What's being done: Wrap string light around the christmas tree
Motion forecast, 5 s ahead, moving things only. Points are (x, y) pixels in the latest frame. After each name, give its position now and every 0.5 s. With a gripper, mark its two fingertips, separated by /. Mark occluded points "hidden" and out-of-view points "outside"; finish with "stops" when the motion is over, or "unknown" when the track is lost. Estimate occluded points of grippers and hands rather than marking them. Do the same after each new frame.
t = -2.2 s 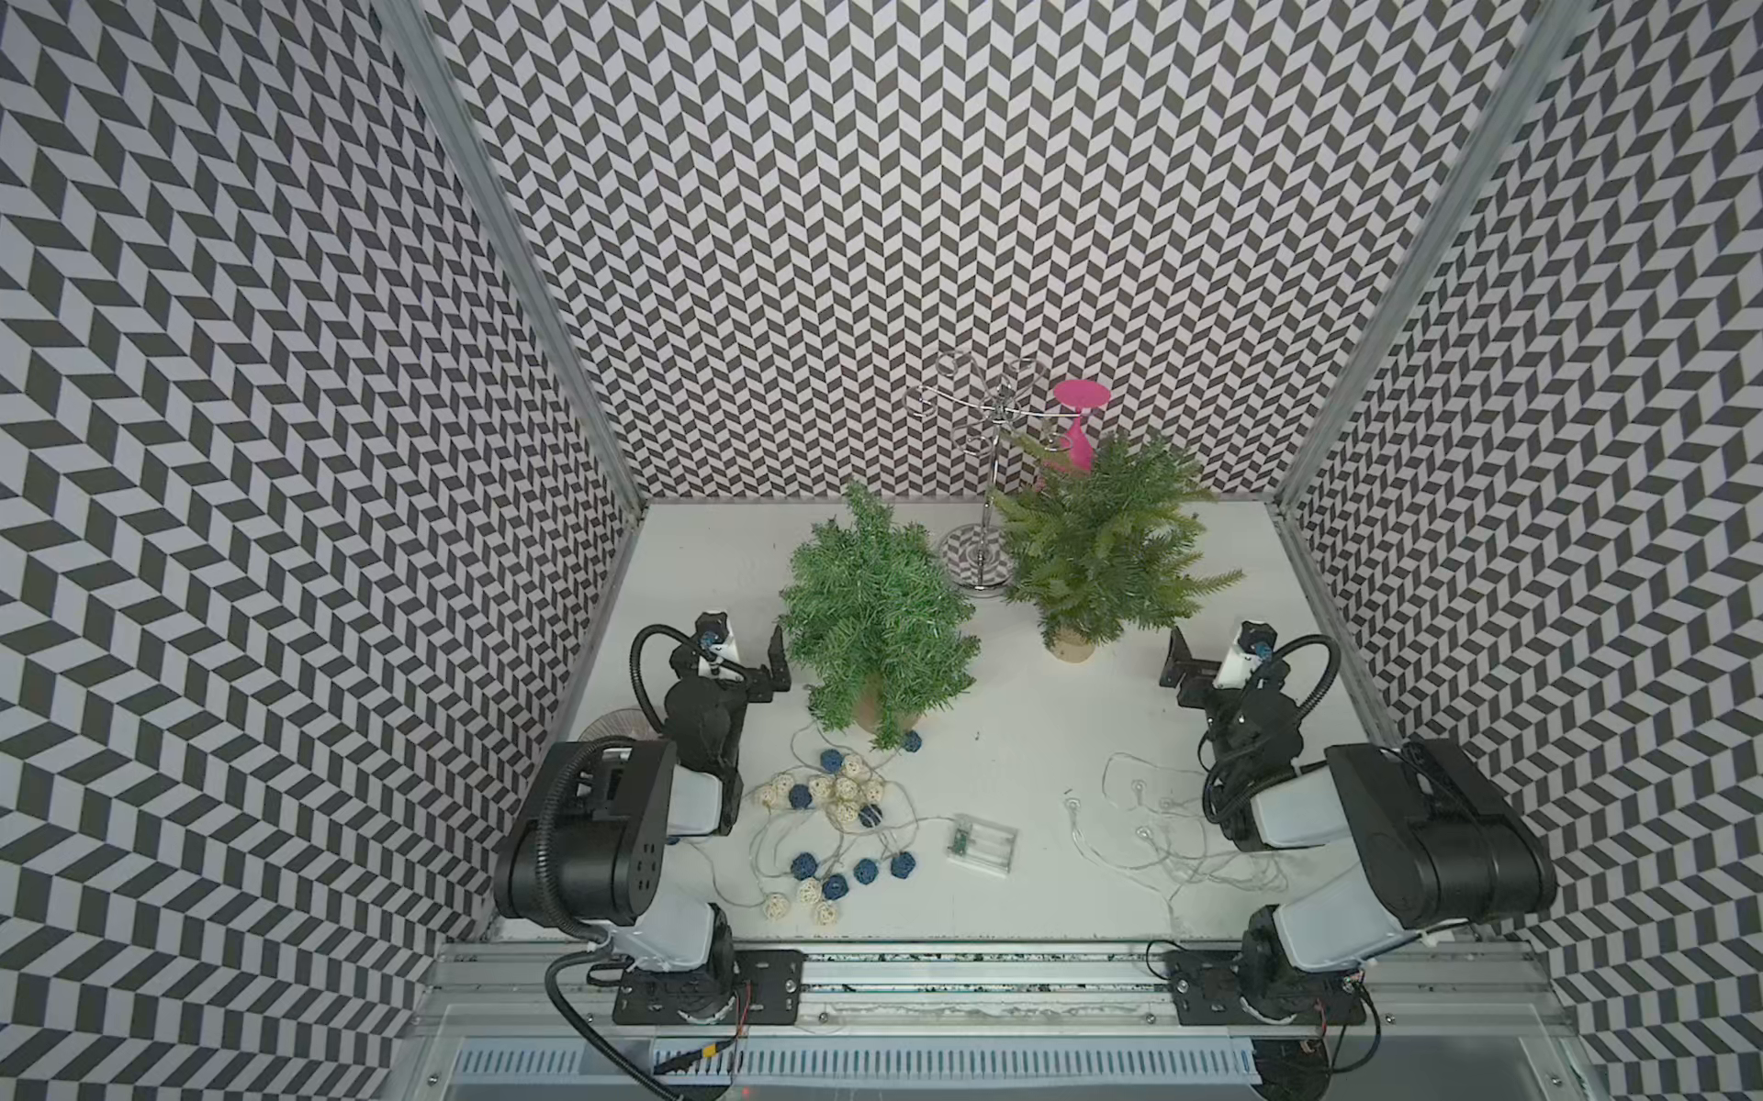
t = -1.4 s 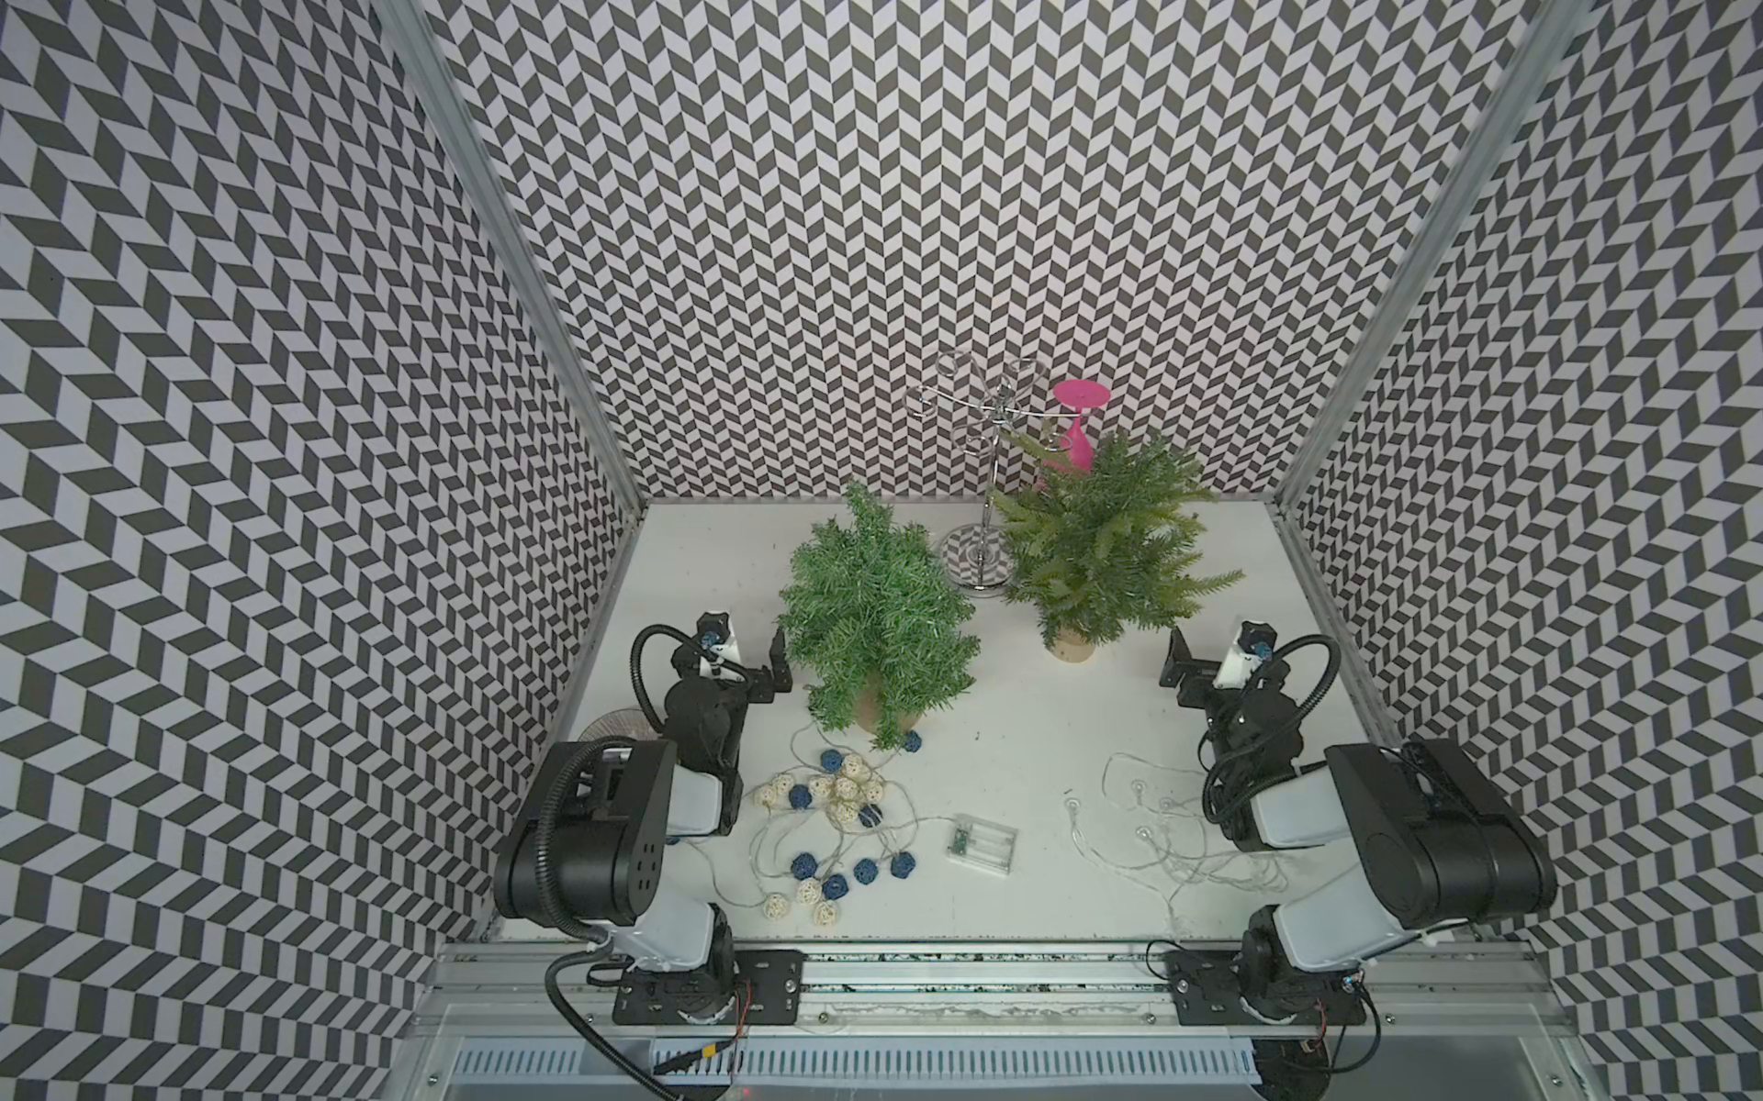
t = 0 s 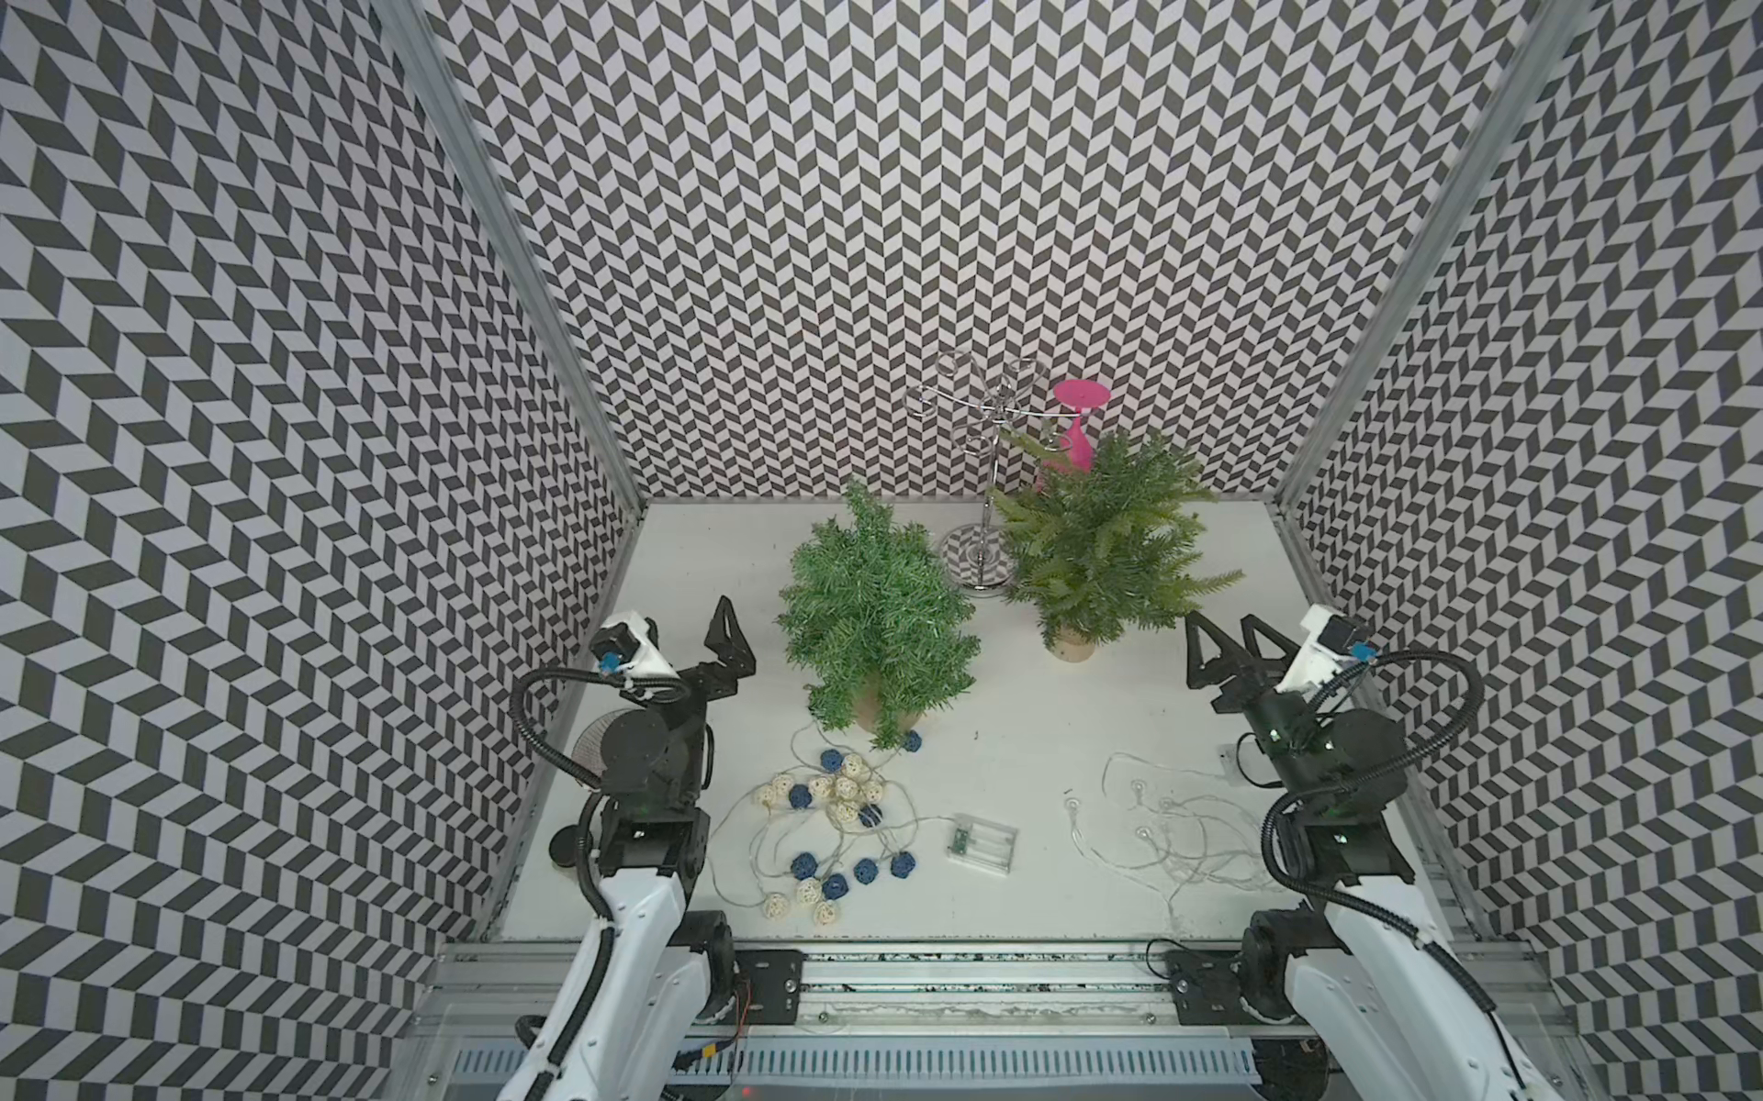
left gripper: (722, 595)/(727, 595) (738, 647)/(791, 650) (824, 738)/(868, 732) (857, 773)/(884, 787) (881, 768)/(901, 771) (873, 761)/(885, 764) (846, 735)/(854, 738) (793, 690)/(801, 693) (768, 688)/(774, 691) (772, 689)/(777, 692) (777, 696)/(793, 694)
right gripper: (1190, 614)/(1248, 617) (1039, 716)/(1080, 666) (948, 817)/(983, 768) (942, 859)/(961, 809) (934, 845)/(950, 806) (936, 838)/(952, 805) (940, 828)/(956, 799) (946, 815)/(963, 788) (930, 815)/(953, 784) (910, 806)/(926, 782) (916, 794)/(928, 772)

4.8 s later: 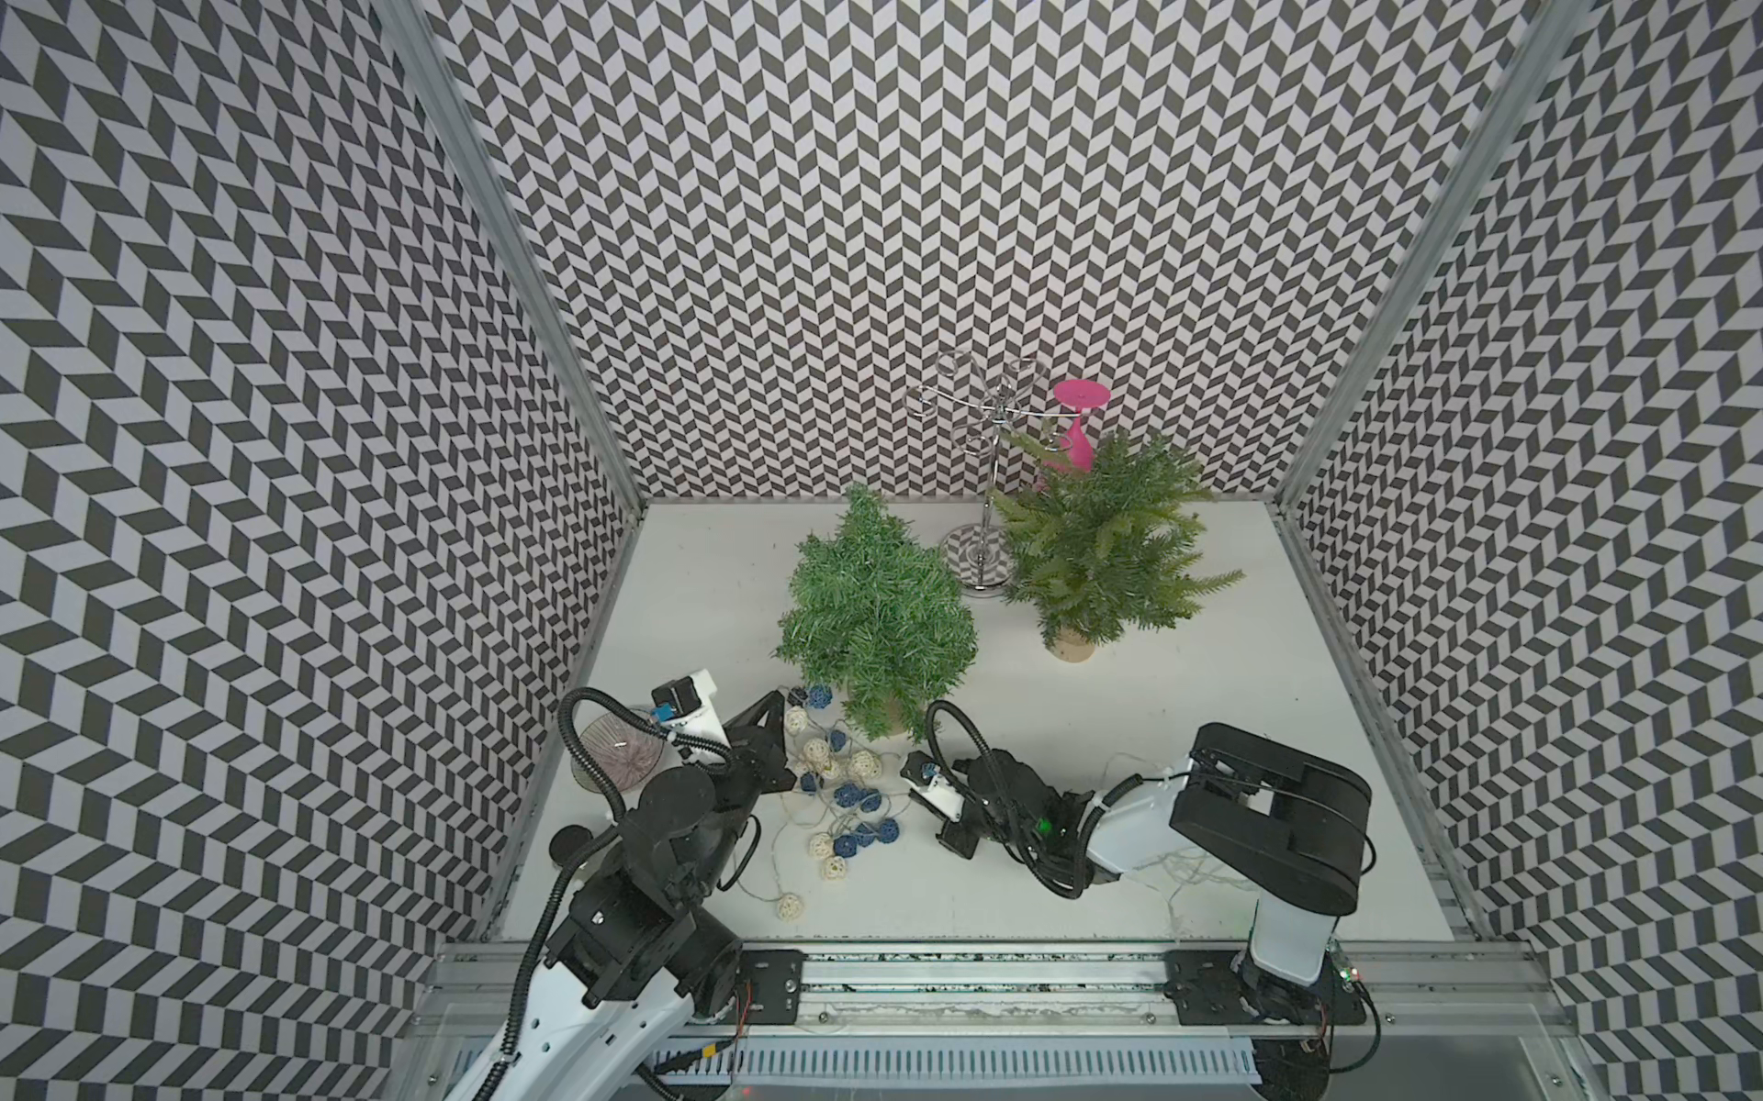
blue and cream ball string light: (840, 793) (849, 798) (852, 798) (854, 798) (854, 798) (865, 801) (867, 805) (869, 809) (875, 813) (898, 819) (921, 825)
left gripper: (777, 691)/(782, 694) (775, 704)/(808, 696) (779, 723)/(835, 719) (843, 771)/(890, 790) (854, 784)/(890, 801) (865, 768)/(881, 771) (863, 758)/(879, 761) (861, 748)/(876, 751) (859, 740)/(875, 743) stops
right gripper: (906, 793)/(917, 773) (928, 794)/(942, 769) (938, 789)/(954, 766) (948, 795)/(959, 784) (956, 801)/(967, 790) (948, 804)/(956, 793) (926, 803)/(935, 791) (904, 802)/(915, 789) (892, 798)/(902, 785) (915, 786)/(924, 775) (938, 773)/(946, 765)

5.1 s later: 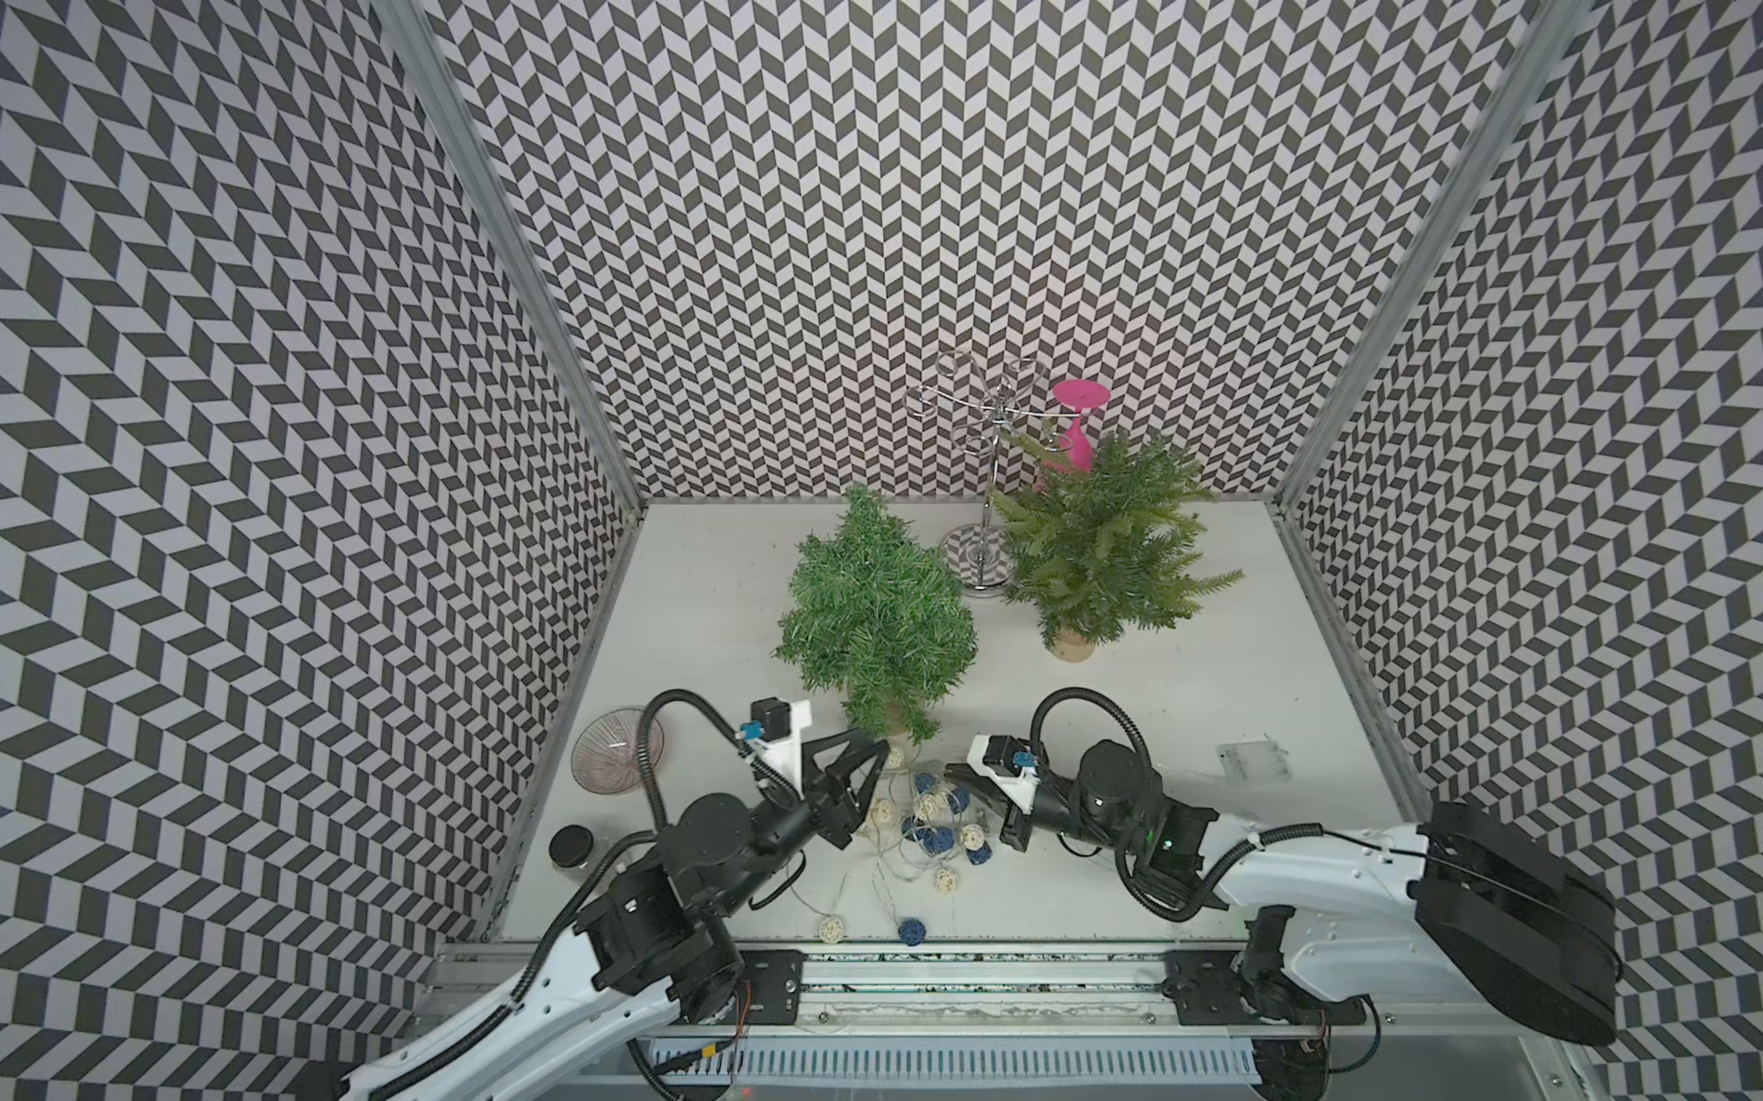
blue and cream ball string light: (926, 826) (934, 834) (942, 834) (951, 832) (951, 812) (948, 787) (909, 773) (890, 765) (880, 762) (879, 739) (860, 694)
left gripper: (854, 732)/(890, 743) (912, 779)/(950, 809) (920, 754)/(928, 757) (913, 768)/(944, 784) (912, 760)/(934, 773) (912, 746)/(917, 751) (862, 738)/(868, 740) (813, 710)/(818, 713) (742, 683)/(751, 688) (686, 623)/(697, 625) (590, 548)/(601, 550)
right gripper: (942, 771)/(950, 762) (953, 765)/(959, 760) (967, 773)/(970, 768) (969, 767)/(974, 761) (975, 765)/(979, 760) (981, 765)/(983, 760) (989, 749)/(992, 743) (1003, 735)/(1005, 729) (1002, 733)/(1004, 728) (998, 722)/(1001, 716) (1001, 705)/(1004, 697)

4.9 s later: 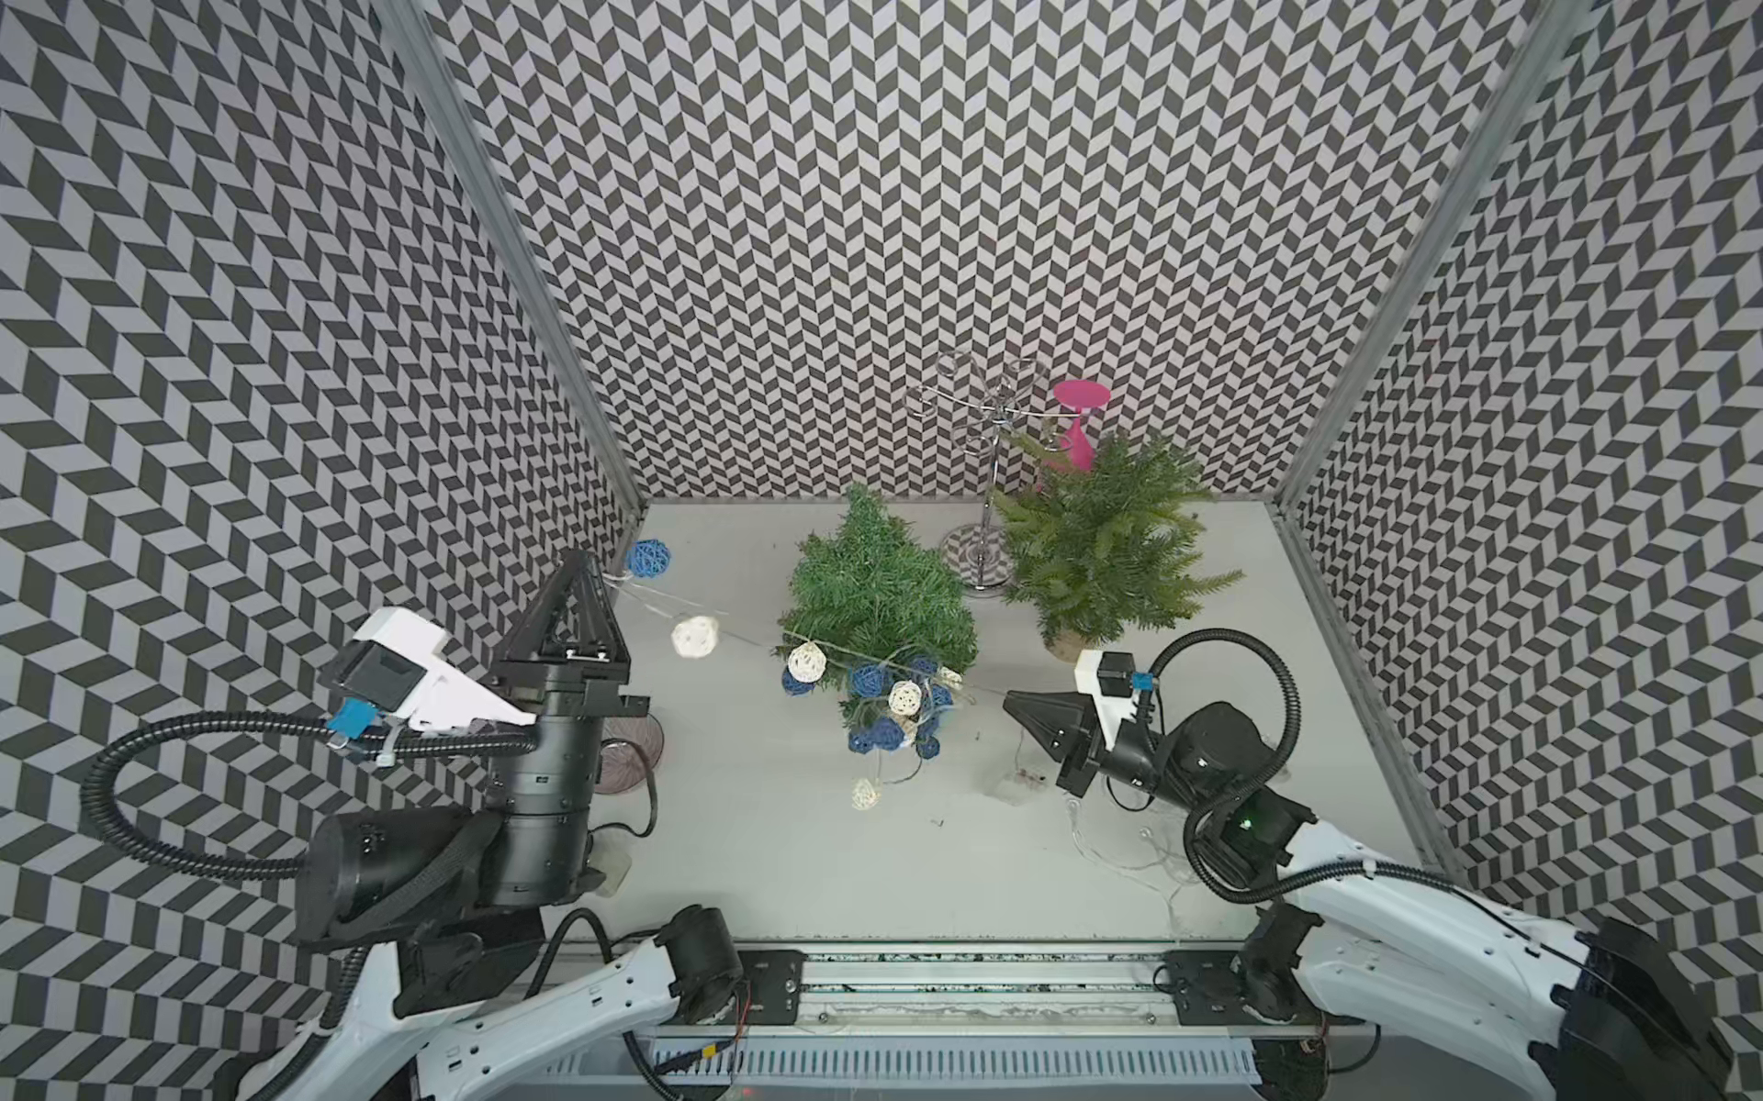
blue and cream ball string light: (857, 691) (864, 726) (860, 768) (861, 777) (862, 785) (863, 791) (865, 792) (868, 767) (872, 734) (868, 698) (865, 681)
left gripper: (578, 548)/(590, 550) (672, 563)/(683, 566) (767, 593)/(777, 596) (790, 608)/(798, 612) (813, 624)/(819, 629) (828, 638)/(833, 643) (831, 650)/(837, 655) (808, 592)/(814, 597) (778, 517)/(786, 520) (781, 442)/(789, 446) (801, 416)/(808, 421)
right gripper: (1003, 702)/(1005, 694) (995, 728)/(1002, 712) (974, 755)/(987, 725) (929, 755)/(942, 729) (884, 756)/(898, 733) (857, 747)/(868, 728) (857, 723)/(863, 711) (880, 668)/(885, 658) (909, 606)/(914, 597) (930, 563)/(935, 555) (941, 548)/(947, 540)

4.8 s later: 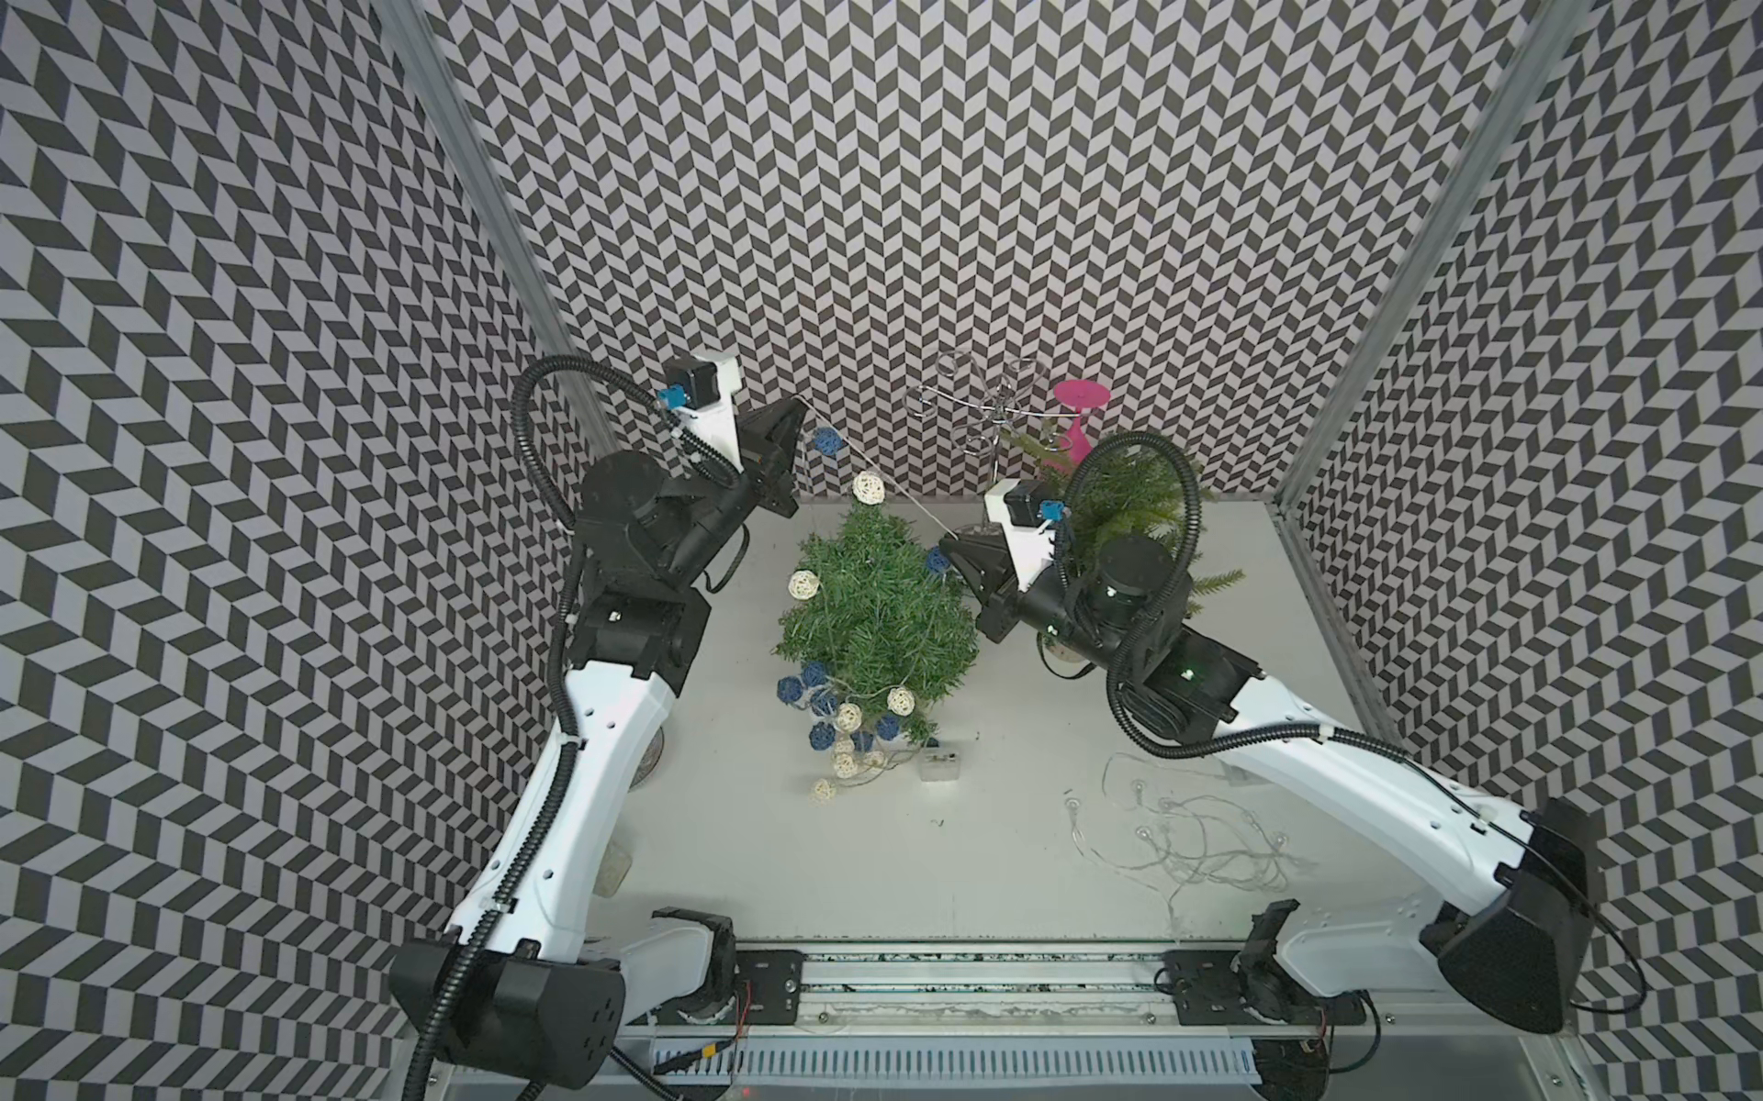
blue and cream ball string light: (862, 674) (868, 690) (873, 706) stops
left gripper: (796, 396)/(804, 402) (808, 446)/(814, 450) (815, 494)/(820, 496) (788, 520)/(793, 526) (776, 540)/(803, 543) (748, 581)/(796, 580) (781, 641)/(826, 640) (816, 660)/(843, 663) stops
right gripper: (939, 545)/(945, 537) (944, 552)/(949, 545) (948, 560)/(954, 555) (953, 573)/(959, 567) (959, 592)/(990, 571) (965, 653)/(1008, 619) (952, 729)/(989, 693) (948, 759)/(980, 724) (943, 775)/(974, 738) (896, 817)/(923, 782) (911, 786)/(927, 770)

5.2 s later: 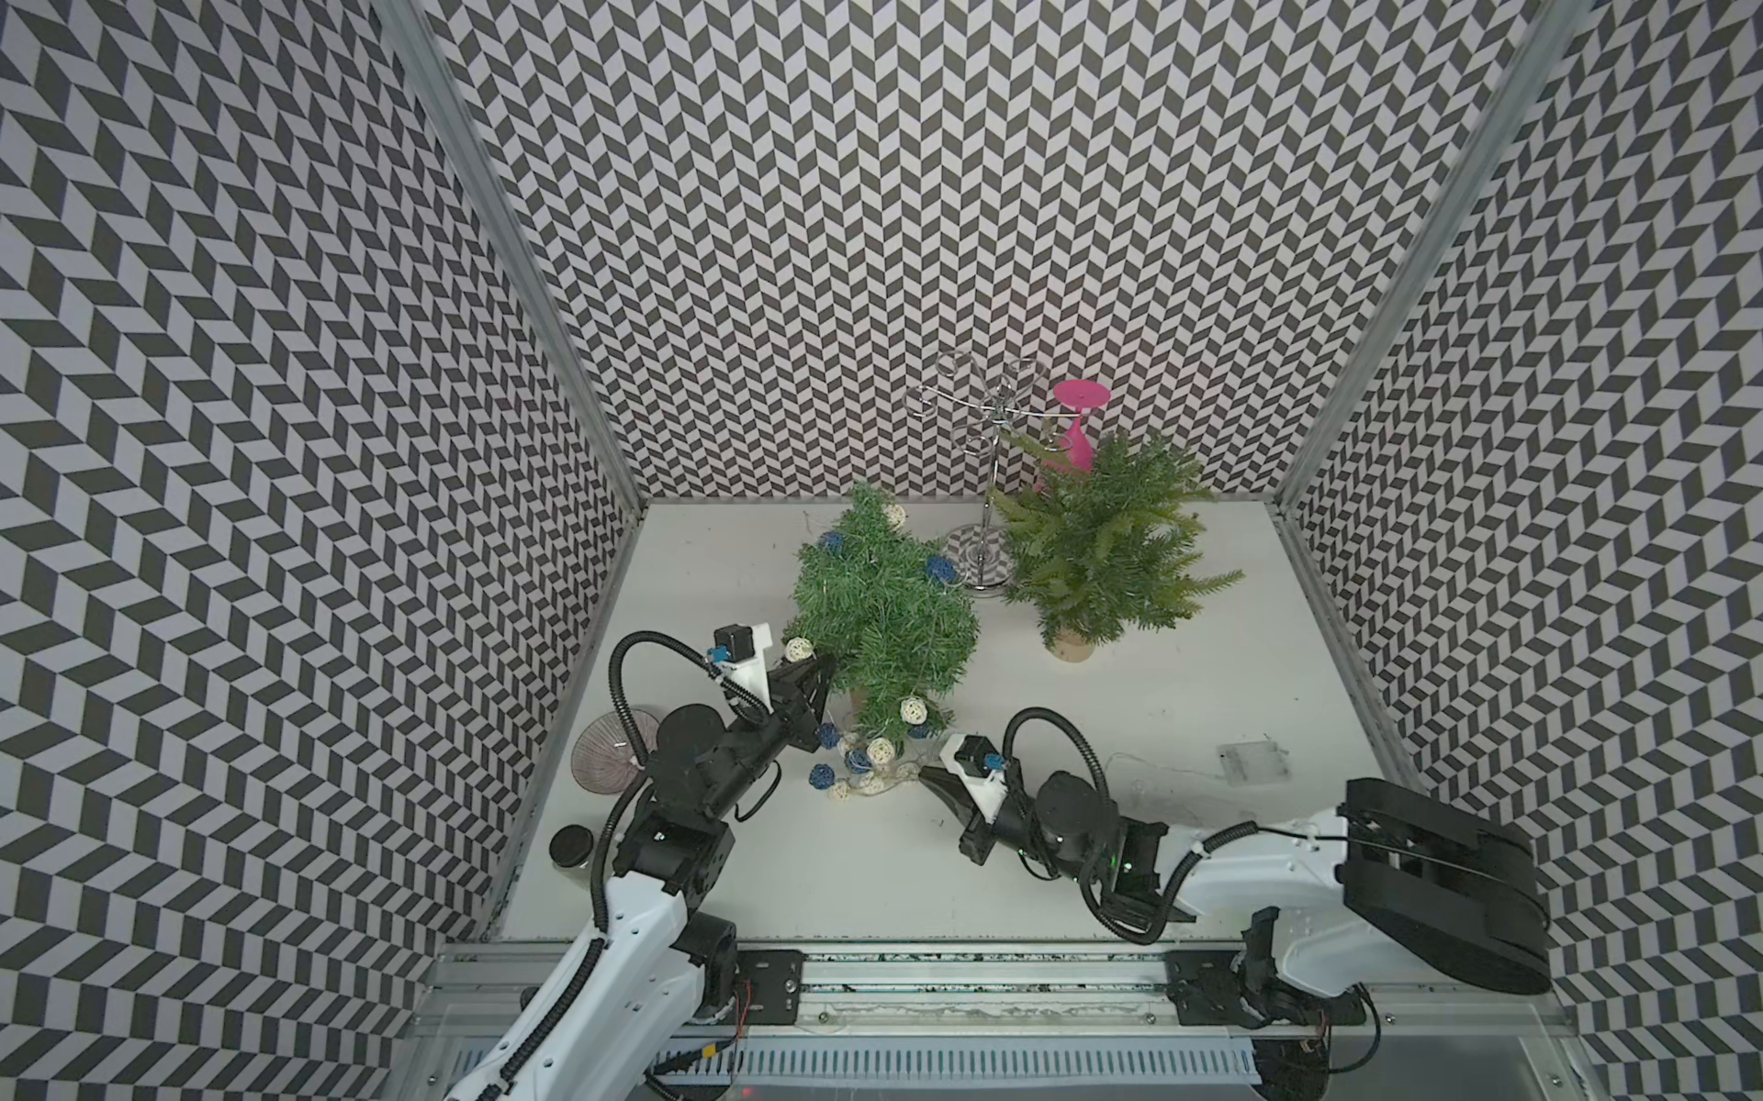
left gripper: (826, 652)/(835, 658) (826, 652)/(835, 658) (829, 652)/(837, 658) (833, 654)/(841, 660) (833, 657)/(841, 662) (827, 656)/(839, 662) (841, 683)/(861, 698) (870, 724)/(894, 748) (888, 735)/(896, 743) stops
right gripper: (917, 773)/(928, 765) (887, 798)/(912, 765) (879, 790)/(890, 746) (861, 776)/(868, 756) (870, 748)/(876, 738) (896, 694)/(902, 686) (894, 672)/(900, 664) (879, 682)/(885, 673) (891, 709)/(901, 690) (935, 758)/(962, 698) (948, 784)/(972, 727)

